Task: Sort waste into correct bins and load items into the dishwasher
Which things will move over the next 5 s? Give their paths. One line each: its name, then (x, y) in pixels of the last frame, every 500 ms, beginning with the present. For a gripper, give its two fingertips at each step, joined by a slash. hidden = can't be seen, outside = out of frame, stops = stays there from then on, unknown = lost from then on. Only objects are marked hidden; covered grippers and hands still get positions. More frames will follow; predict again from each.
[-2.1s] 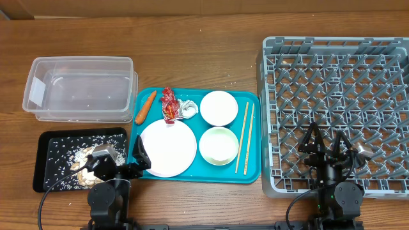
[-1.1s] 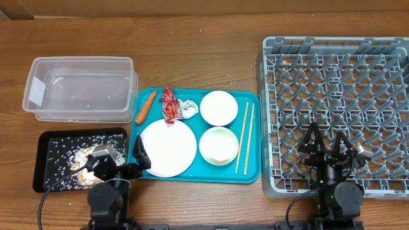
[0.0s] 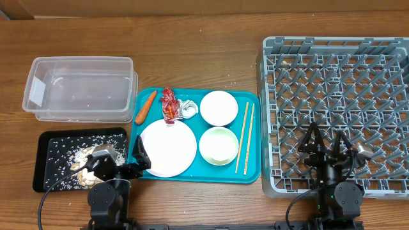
robot's left gripper: (108, 144)/(139, 137) (108, 144)/(139, 137) (108, 144)/(139, 137) (108, 144)/(139, 137) (108, 144)/(139, 137) (117, 141)/(147, 138) (123, 132)/(156, 139) (131, 113)/(163, 114) (182, 128)/(206, 133) (203, 136)/(222, 146) (213, 138)/(213, 138)
robot's right gripper: (313, 122)/(338, 131) (313, 122)/(338, 131) (313, 122)/(338, 131) (313, 122)/(338, 131) (313, 122)/(338, 131) (311, 123)/(337, 130) (292, 133)/(318, 130) (289, 121)/(317, 128) (279, 119)/(306, 129) (285, 120)/(313, 131) (285, 122)/(313, 133)

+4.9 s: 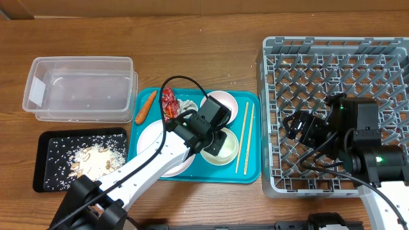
white cup: (220, 147) (220, 124) (220, 102) (235, 105) (257, 110) (278, 116) (314, 135) (329, 153) (326, 154) hidden hidden
robot's left gripper: (212, 138)/(214, 138) (214, 113)/(214, 113) (205, 91)/(206, 91) (221, 98)/(221, 98) (227, 97)/(227, 98) (208, 81)/(212, 85) (206, 83)/(210, 85) (205, 85)/(211, 85) (211, 113)/(231, 117) (182, 128)/(208, 134) (120, 108)/(154, 95)
robot's right gripper: (285, 122)/(313, 133) (285, 125)/(313, 136) (260, 121)/(275, 112) (254, 131)/(257, 109) (245, 127)/(249, 112) (276, 130)/(293, 127) (333, 136)/(351, 148) (318, 150)/(340, 165) (330, 101)/(360, 121) (313, 115)/(337, 127) (242, 141)/(266, 137)

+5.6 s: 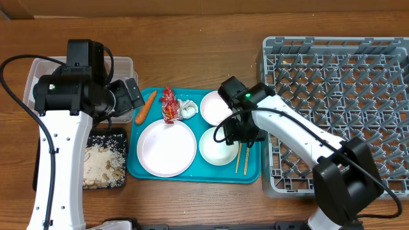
white bowl: (219, 146) (219, 146) (219, 144) (297, 105) (366, 72) (393, 67) (383, 81) (377, 81) (367, 76) (352, 70) (358, 67)
robot's right gripper: (232, 140)/(251, 137) (238, 145)/(246, 143) (239, 141)/(240, 141) (278, 119)/(278, 119) (388, 94)/(388, 95) (401, 81)/(401, 81) (389, 89)/(389, 89) (372, 86)/(378, 87) (375, 83)/(375, 83) (355, 75)/(355, 75) (370, 72)/(370, 72)

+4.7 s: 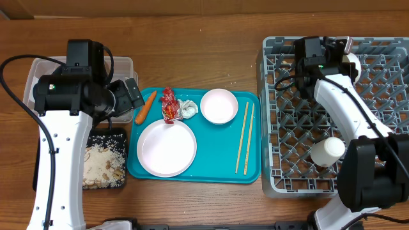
white bowl: (348, 69) (366, 66) (361, 78) (347, 86) (334, 96) stops
pale pink bowl: (219, 106) (219, 106) (219, 106) (219, 106) (219, 106) (219, 106) (219, 106) (217, 105) (213, 109) (211, 104) (237, 98)
robot's right gripper: (357, 75)/(357, 75) (373, 72)/(373, 72) (368, 81)/(368, 81) (350, 82)/(356, 82) (313, 73)/(342, 72) (231, 101)/(251, 97) (226, 116)/(240, 116) (228, 113)/(235, 115) (235, 113)/(235, 113) (233, 108)/(233, 108) (266, 99)/(266, 99)

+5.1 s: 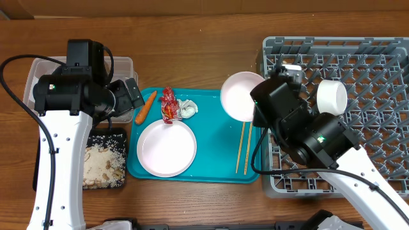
pale pink bowl: (244, 96) (291, 86) (316, 82) (340, 78) (342, 80) (348, 78) hidden hidden (333, 65) (321, 65) (321, 51)
robot's right gripper: (274, 100)/(274, 100) (325, 96)/(326, 96) (363, 96)/(363, 96) (363, 95)/(363, 95) (356, 95)/(357, 95) (359, 85)/(359, 85) outside (365, 74)/(365, 74) (334, 73)/(335, 73) (326, 73)/(327, 73) (330, 56)/(331, 56)

